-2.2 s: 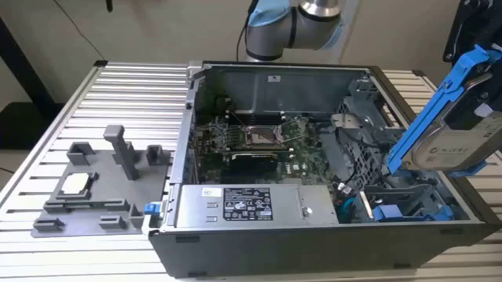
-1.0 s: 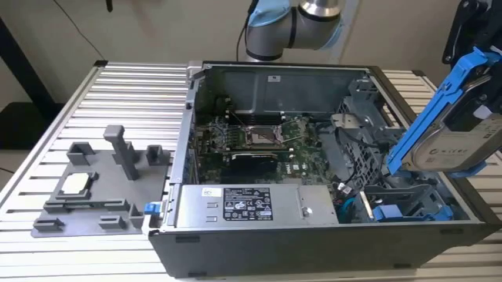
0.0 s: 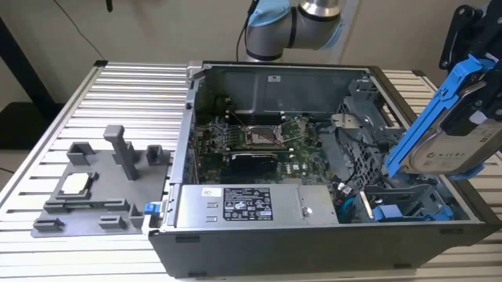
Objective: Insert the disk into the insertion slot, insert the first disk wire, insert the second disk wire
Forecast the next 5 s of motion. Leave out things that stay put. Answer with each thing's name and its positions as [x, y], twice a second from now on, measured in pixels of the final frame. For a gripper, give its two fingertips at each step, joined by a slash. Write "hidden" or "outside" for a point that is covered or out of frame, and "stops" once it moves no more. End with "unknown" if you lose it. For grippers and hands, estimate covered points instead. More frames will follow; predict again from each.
hard disk in blue caddy: [460, 128] [459, 129] [457, 131] [456, 133] [454, 136] [452, 138] [450, 141] [447, 145] [444, 149] [441, 152] [438, 155]
gripper: [441, 118]/[454, 132] [440, 120]/[452, 134] [438, 121]/[451, 136] [437, 123]/[449, 138] [436, 125]/[448, 139] [433, 128]/[446, 143] [431, 131]/[443, 146] [428, 136]/[440, 150] [426, 141]/[437, 155] [424, 144]/[435, 159] [423, 144]/[434, 159]

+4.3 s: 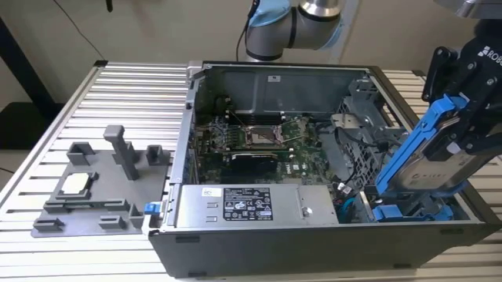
hard disk in blue caddy: [442, 151] [439, 154] [437, 156] [435, 159] [432, 161] [430, 163] [427, 166] [424, 169] [421, 174] [417, 179] [413, 183]
gripper: [424, 143]/[435, 158] [423, 144]/[434, 159] [423, 145]/[434, 160] [419, 150]/[430, 164] [416, 153]/[426, 167] [413, 154]/[423, 169] [410, 157]/[420, 172] [407, 161]/[417, 176] [404, 166]/[413, 180] [400, 171]/[408, 186] [397, 175]/[406, 189]

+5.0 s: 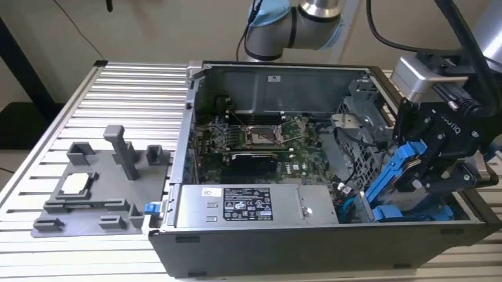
hard disk in blue caddy: [413, 183] [413, 184] [412, 184] [412, 184] [412, 184] [413, 183] [413, 184] [402, 200] [398, 207] stops
gripper: [397, 175]/[406, 189] [395, 178]/[404, 192] [393, 180]/[402, 194] [394, 179]/[402, 193] [395, 175]/[404, 189] [397, 174]/[405, 188] [396, 176]/[404, 190] [394, 172]/[407, 193] [397, 167]/[411, 190] [404, 165]/[419, 188] [407, 165]/[423, 187]

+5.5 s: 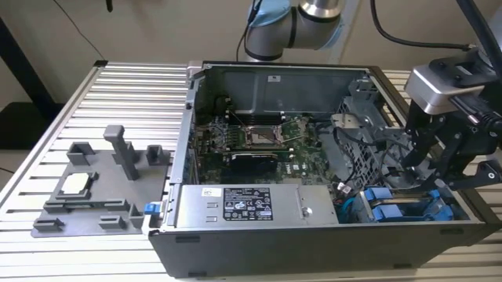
gripper: [411, 165]/[428, 187] [416, 164]/[434, 187] [419, 164]/[438, 185] [422, 162]/[441, 183] [425, 159]/[443, 180] [426, 156]/[444, 176] [426, 152]/[445, 172] [427, 150]/[445, 169] stops

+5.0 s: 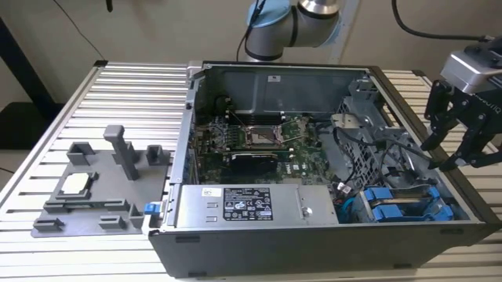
black disk cable: [401, 149] [401, 149] [401, 149] [401, 150] [401, 151] [400, 152] [398, 153] [396, 155] stops
gripper: [428, 148]/[446, 167] [429, 149]/[446, 168] [432, 154]/[442, 165] [433, 156]/[441, 164] [435, 159]/[440, 164] [436, 164]/[440, 169] [431, 166]/[436, 171] [427, 170]/[431, 175] [423, 173]/[428, 178] [422, 176]/[427, 181] [422, 178]/[426, 184]

